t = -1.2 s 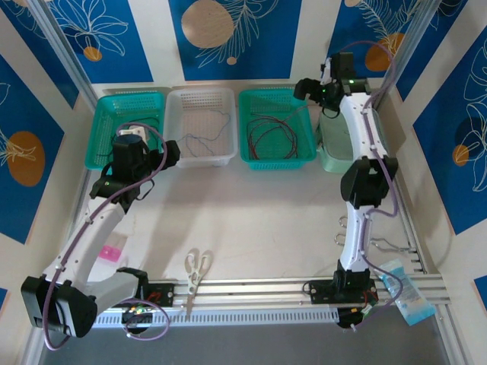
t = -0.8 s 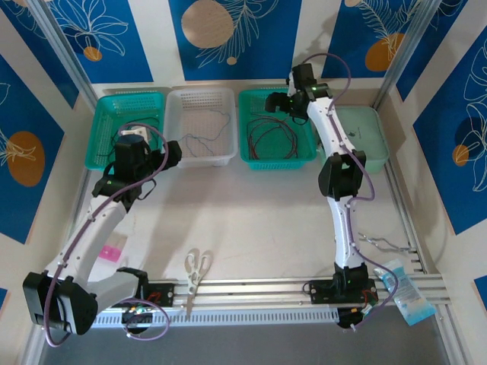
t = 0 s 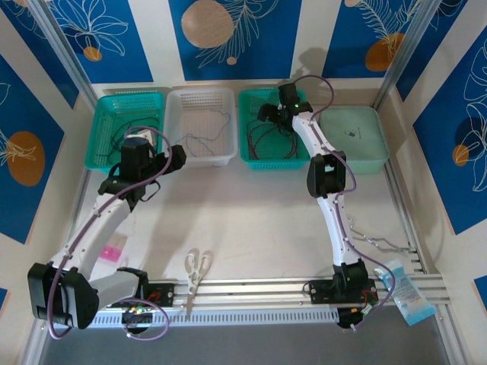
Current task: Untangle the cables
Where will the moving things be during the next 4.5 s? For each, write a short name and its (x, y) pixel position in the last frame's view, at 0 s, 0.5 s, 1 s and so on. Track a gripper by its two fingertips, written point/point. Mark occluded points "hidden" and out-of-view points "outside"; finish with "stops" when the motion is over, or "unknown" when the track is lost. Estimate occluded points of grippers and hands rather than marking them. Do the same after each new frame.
robot's left gripper: (154, 160)/(180, 152) (155, 160)/(180, 151) (156, 160)/(181, 152) (156, 160)/(181, 152) (154, 157)/(180, 150) (152, 162)/(179, 157) (145, 172)/(173, 172) (142, 171)/(170, 173) (143, 177)/(170, 178) (142, 172)/(169, 173)
robot's right gripper: (263, 117)/(283, 124) (260, 122)/(280, 130) (261, 99)/(282, 107) (265, 114)/(285, 122) (263, 101)/(284, 108) (282, 109)/(307, 112) (321, 167)/(346, 172) (319, 168)/(344, 172) (312, 169)/(337, 170) (312, 169)/(337, 170)

